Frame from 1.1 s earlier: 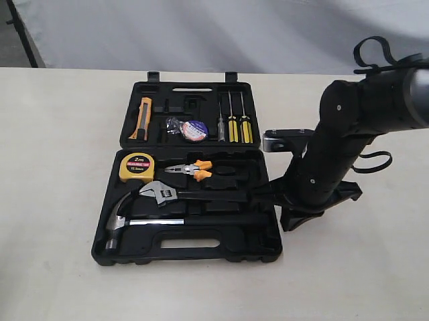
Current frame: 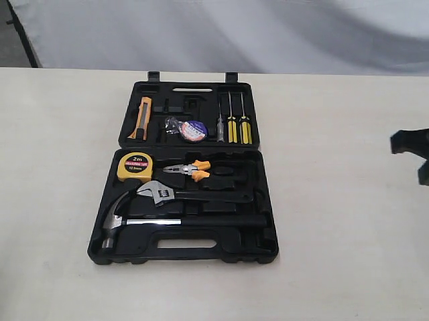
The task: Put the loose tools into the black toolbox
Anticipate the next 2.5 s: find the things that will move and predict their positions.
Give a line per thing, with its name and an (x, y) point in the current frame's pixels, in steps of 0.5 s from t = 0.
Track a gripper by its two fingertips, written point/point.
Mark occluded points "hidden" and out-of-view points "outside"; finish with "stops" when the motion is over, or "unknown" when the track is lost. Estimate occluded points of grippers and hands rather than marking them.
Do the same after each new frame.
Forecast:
robot's right gripper: (426, 176)/(427, 176) outside outside outside outside outside

